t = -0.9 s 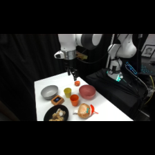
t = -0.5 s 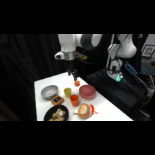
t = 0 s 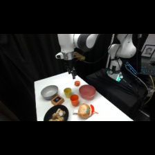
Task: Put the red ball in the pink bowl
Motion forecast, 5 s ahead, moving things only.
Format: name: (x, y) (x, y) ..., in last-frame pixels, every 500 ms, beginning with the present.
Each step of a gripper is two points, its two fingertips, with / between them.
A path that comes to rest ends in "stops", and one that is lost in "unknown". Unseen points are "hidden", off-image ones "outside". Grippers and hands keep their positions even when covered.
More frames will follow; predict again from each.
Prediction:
small red ball: (77, 83) (77, 83) (77, 83) (77, 83) (77, 83) (77, 83) (77, 83) (77, 83) (77, 83) (76, 81) (76, 77)
gripper: (70, 73)/(74, 78) (71, 73)/(74, 77) (75, 73)/(77, 78) (76, 75)/(78, 79) (77, 75)/(77, 80) (78, 78)/(78, 82) (79, 80)/(78, 84) (78, 81)/(77, 85) (77, 83)/(76, 85) (76, 81)/(76, 81) (76, 77)/(76, 78)

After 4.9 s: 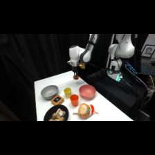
small red ball: (76, 77) (76, 74) (79, 73) (84, 75) (87, 78) (88, 81) (88, 85) (88, 88) (87, 90) (86, 92) (86, 93)
gripper: (76, 78)/(76, 78) (75, 74)/(76, 75) (79, 74)/(79, 74) (84, 75)/(84, 75) (87, 78)/(88, 79) (88, 81)/(89, 82) (88, 85)/(88, 86) (88, 88)/(88, 89) (86, 90)/(87, 91) (84, 89)/(88, 93) (84, 87)/(89, 92)

